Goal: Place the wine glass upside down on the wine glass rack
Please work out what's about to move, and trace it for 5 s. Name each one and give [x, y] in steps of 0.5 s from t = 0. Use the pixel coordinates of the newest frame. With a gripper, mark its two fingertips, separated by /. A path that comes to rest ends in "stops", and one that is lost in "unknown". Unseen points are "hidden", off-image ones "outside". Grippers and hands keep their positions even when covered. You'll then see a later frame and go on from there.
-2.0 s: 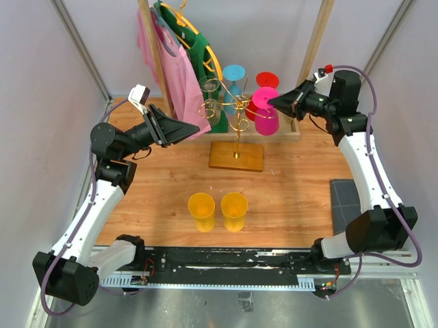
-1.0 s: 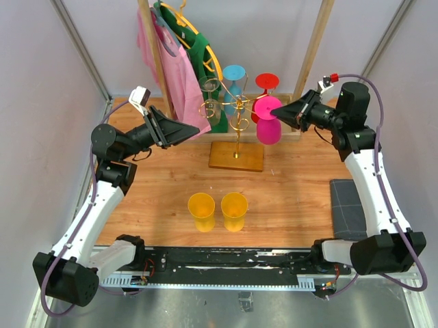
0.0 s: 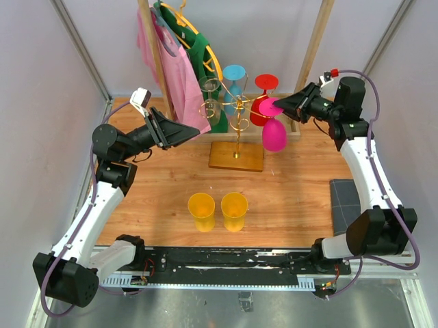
pink wine glass: [273, 127] [270, 127] [269, 129] [269, 128] [269, 128] [269, 124] [269, 119] [268, 120] [266, 128] [266, 124] [265, 123]
robot's right gripper: [274, 103]/[275, 106] [280, 100]/[281, 104] [282, 103]/[284, 108] [289, 105]/[291, 110] [288, 112]/[289, 118] [281, 115]/[282, 118] [282, 111]/[282, 112] [281, 106]/[281, 106] [280, 103]/[281, 107] [286, 97]/[287, 104] [302, 106]/[304, 113]

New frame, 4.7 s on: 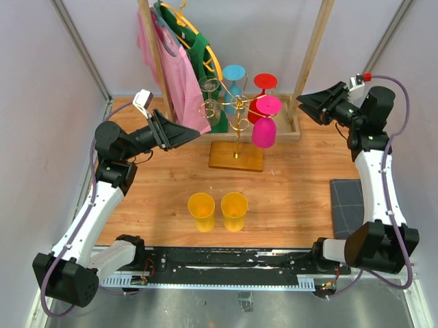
yellow wine glass: [202, 211] [202, 211] [202, 211] [202, 211] [202, 208] [187, 189] [173, 155] [185, 125] [229, 133] [227, 136] [213, 127]
robot's left gripper: [199, 133]/[199, 131] [190, 151]/[196, 149] [183, 186]/[193, 185] [187, 200]/[196, 201] [190, 200]/[190, 200] [171, 190]/[171, 190] [150, 154]/[151, 154] [150, 127]/[150, 127] [199, 124]/[199, 124] [203, 119]/[203, 119] [199, 122]/[199, 122]
robot's right gripper: [298, 98]/[299, 105] [303, 109]/[306, 116] [301, 117]/[304, 124] [301, 118]/[304, 125] [301, 118]/[304, 125] [301, 118]/[304, 125] [302, 116]/[305, 123] [303, 114]/[306, 120] [300, 107]/[303, 111] [299, 96]/[298, 97] [278, 92]/[270, 90]

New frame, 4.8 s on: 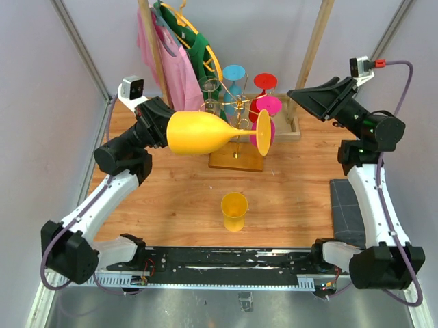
yellow wine glass: [214, 133] [211, 121] [207, 111] [206, 104] [211, 97] [216, 86] [259, 79] [284, 100] [279, 128] [268, 142] [260, 139]
robot's left gripper: [198, 122]/[198, 122] [204, 117]/[203, 117] [195, 107]/[195, 107] [197, 104]/[197, 104] [198, 102]/[197, 102] [195, 97]/[182, 95] [181, 102]/[171, 100] [180, 103]/[170, 102] [178, 106]/[168, 105] [177, 107]/[167, 107] [176, 108]/[166, 108]
robot's right gripper: [292, 92]/[288, 91] [267, 100]/[255, 97] [266, 101]/[254, 98] [255, 105]/[247, 102] [243, 106]/[242, 106] [248, 103]/[247, 103] [264, 101]/[264, 100] [281, 107]/[282, 107] [283, 128]/[284, 128] [269, 134]/[269, 135] [264, 128]/[264, 129]

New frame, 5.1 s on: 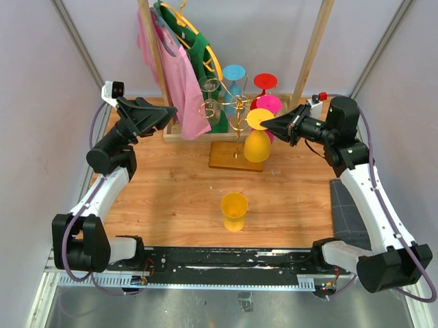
yellow wine glass: [258, 137] [255, 132] [250, 128] [243, 128] [237, 131] [239, 135] [246, 136] [248, 142] [245, 143] stops
robot's left gripper: [176, 108]/[166, 108] [176, 109]/[167, 109] [176, 109]/[167, 109] [176, 109]/[167, 109] [176, 109]/[167, 109] [176, 110]/[167, 111] [176, 111]/[166, 112] [176, 112]/[166, 113] [176, 112]/[166, 113] [177, 114]/[168, 115] [180, 122]/[176, 125]
robot's right gripper: [262, 124]/[262, 125] [258, 119]/[258, 120] [253, 117]/[253, 118] [244, 115]/[245, 116] [236, 119]/[236, 120] [239, 125]/[239, 126] [248, 126]/[249, 126] [248, 128]/[248, 130] [247, 130]/[249, 136] [254, 140]/[258, 147] [256, 181]/[264, 181]

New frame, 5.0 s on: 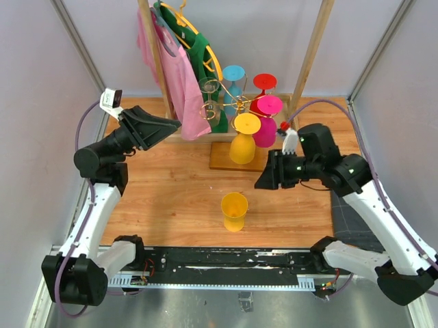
yellow wine glass: [234, 210] [234, 210] [234, 210] [234, 210] [231, 209] [227, 177] [220, 131] [221, 85] [229, 84] [214, 96] [200, 100]
robot's left gripper: [180, 122]/[176, 125] [180, 127]/[178, 130] [180, 128]/[178, 130] [180, 128]/[179, 130] [181, 128]/[179, 130] [179, 122]/[178, 124] [180, 125]/[176, 126] [175, 125]/[168, 128] [166, 104]/[151, 104] [162, 102]/[142, 105] [157, 107]/[140, 111]
robot's right gripper: [255, 185]/[264, 184] [246, 204]/[255, 200] [242, 202]/[251, 197] [243, 204]/[246, 202] [243, 199]/[244, 199] [248, 167]/[248, 166] [246, 119]/[246, 118] [243, 77]/[243, 77] [242, 79]/[242, 79] [226, 92]/[226, 92] [211, 97]/[210, 97]

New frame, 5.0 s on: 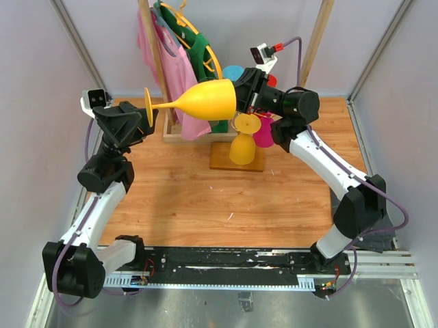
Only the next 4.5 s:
yellow wine glass: [199, 100] [194, 99] [184, 91] [182, 78] [180, 79] [183, 109] [184, 137] [194, 143] [205, 134] [211, 128]
robot's left gripper: [156, 108]/[140, 112] [149, 112]/[148, 113] [141, 109]/[140, 109] [137, 100]/[136, 100] [154, 92]/[154, 92] [169, 114]/[169, 113] [171, 135]/[171, 135] [186, 137]/[186, 137] [194, 123]/[194, 123] [203, 117]/[204, 117]
robot's right gripper: [210, 97]/[210, 97] [206, 97]/[206, 96] [211, 96]/[207, 95] [255, 94]/[249, 91] [276, 105]/[275, 97] [271, 104]/[271, 99] [270, 103]/[270, 99] stops

